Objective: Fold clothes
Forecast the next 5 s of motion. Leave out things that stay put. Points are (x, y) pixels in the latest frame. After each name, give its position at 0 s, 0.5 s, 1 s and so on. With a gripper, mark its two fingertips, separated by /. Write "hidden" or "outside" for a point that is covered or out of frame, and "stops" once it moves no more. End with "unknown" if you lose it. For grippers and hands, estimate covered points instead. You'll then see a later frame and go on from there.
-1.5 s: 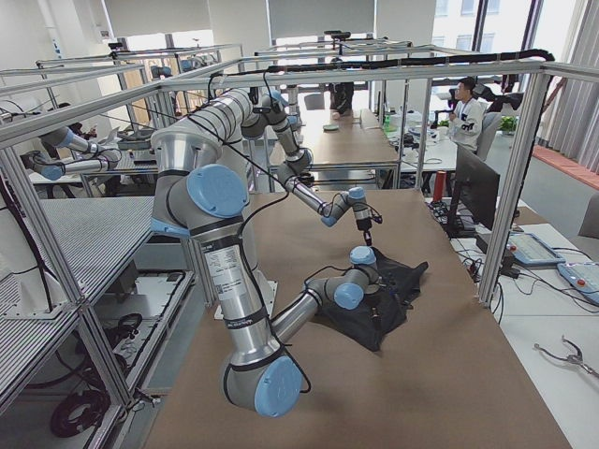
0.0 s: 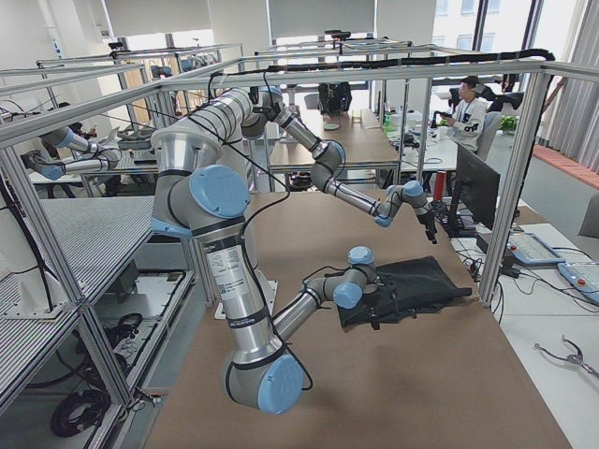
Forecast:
black garment: (398, 292) (398, 292) (398, 292) (398, 292) (398, 292) (396, 293) (388, 297) (379, 302) stops
left gripper: (377, 329)/(375, 327) (374, 329)/(371, 326) (370, 329)/(367, 325) (366, 328)/(364, 325) (362, 328)/(360, 325) (356, 327)/(355, 324) (345, 330)/(343, 325) (334, 333)/(332, 326) (337, 325)/(335, 319) (342, 316)/(341, 312) (344, 316)/(343, 312)

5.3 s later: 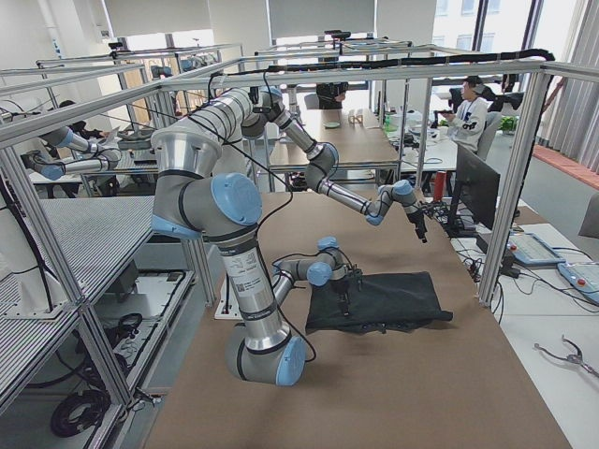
left gripper: (346, 315)/(345, 312) (362, 323)/(361, 320) (371, 330)/(370, 327) (375, 336)/(374, 333) (367, 333)/(366, 330) (343, 319)/(342, 316) (339, 322)/(338, 319) (334, 325)/(333, 322) (333, 323)/(332, 321) stops

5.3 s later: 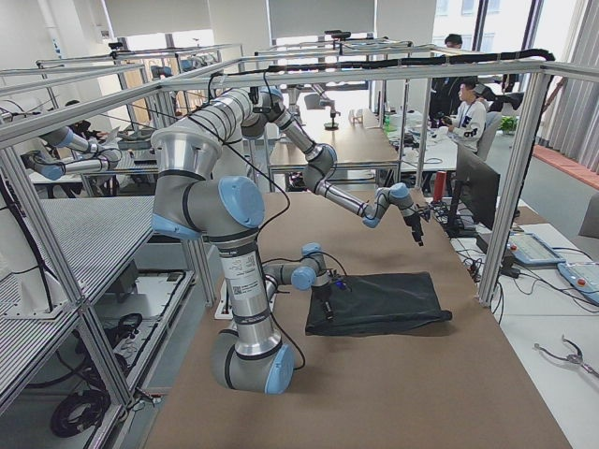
left gripper: (330, 320)/(329, 317) (326, 328)/(325, 325) (331, 331)/(330, 328) (341, 330)/(340, 327) (352, 329)/(351, 326) (361, 334)/(360, 331) (369, 333)/(368, 330) (379, 329)/(378, 326) (384, 329)/(383, 326) (387, 332)/(386, 329) (391, 335)/(390, 332)

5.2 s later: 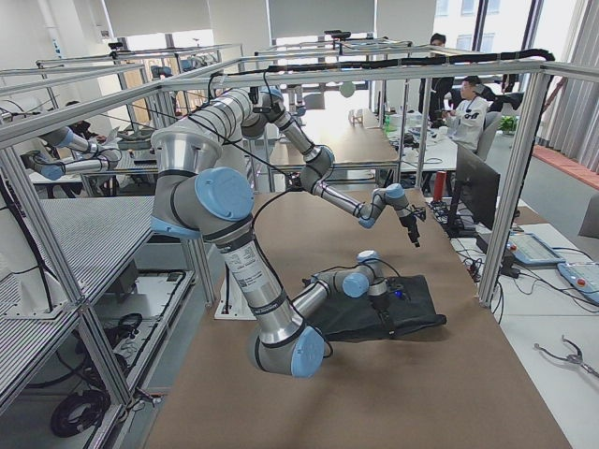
left gripper: (392, 336)/(391, 333) (400, 330)/(399, 327) (407, 324)/(406, 322) (413, 326)/(412, 323) (425, 344)/(424, 341) (405, 327)/(403, 323) (384, 311)/(382, 305) (355, 309)/(354, 302) (331, 308)/(330, 301) (330, 310)/(329, 302) (328, 313)/(326, 306)
right gripper: (416, 247)/(419, 246) (416, 247)/(419, 246) (416, 247)/(419, 246) (416, 247)/(419, 246) (416, 247)/(419, 246) (402, 247)/(405, 246) (386, 247)/(389, 246) (349, 254)/(352, 252) (318, 261)/(321, 259) (311, 270)/(315, 268) (308, 276)/(312, 274)

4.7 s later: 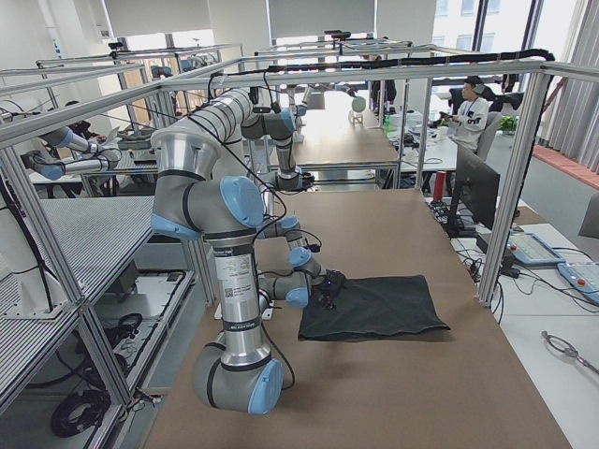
black garment: (370, 309) (370, 309) (370, 309) (370, 309) (370, 308) (372, 307) (373, 306) (361, 301) (355, 298) (367, 299) (372, 300)
left gripper: (329, 311)/(328, 303) (326, 316)/(324, 308) (318, 324)/(317, 316) (310, 331)/(309, 325) (305, 337)/(305, 330) (312, 332)/(311, 327) (317, 327)/(316, 323) (306, 312)/(305, 309) (304, 298)/(303, 295) (338, 294)/(337, 290) (353, 293)/(351, 288)
right gripper: (308, 275)/(312, 273) (308, 276)/(312, 274) (308, 278)/(312, 276) (308, 279)/(312, 277) (308, 280)/(312, 278) (308, 277)/(312, 275) (309, 273)/(312, 271) (309, 258)/(312, 256) (316, 244)/(319, 242) (348, 241)/(353, 239) (370, 243)/(376, 243)

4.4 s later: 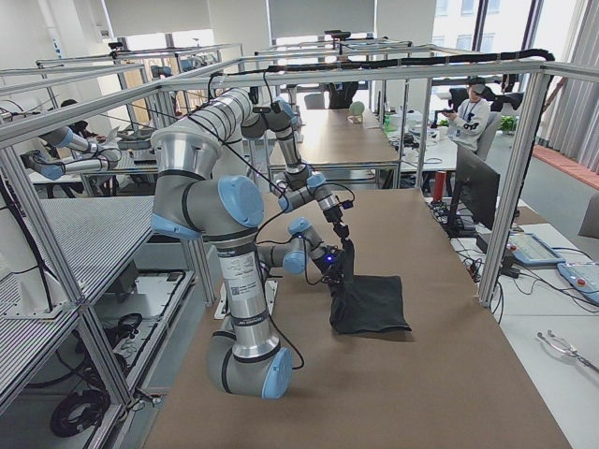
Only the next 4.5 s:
black garment: (366, 298) (370, 300) (375, 301) (380, 303) (380, 303) (384, 304) stops
left gripper: (334, 294)/(333, 290) (349, 293)/(348, 288) (364, 293)/(363, 286) (380, 292)/(378, 284) (366, 301)/(362, 295) (391, 307)/(386, 301) (416, 317)/(410, 310) (433, 361)/(421, 356) (450, 405)/(432, 402) (467, 447)/(444, 447)
right gripper: (343, 240)/(347, 239) (365, 243)/(371, 242) (386, 245)/(395, 245) (407, 247)/(418, 249) (408, 246)/(419, 248) (408, 246)/(419, 248) (406, 244)/(417, 247) (396, 220)/(405, 222) (386, 195)/(393, 196) (375, 171)/(380, 171)

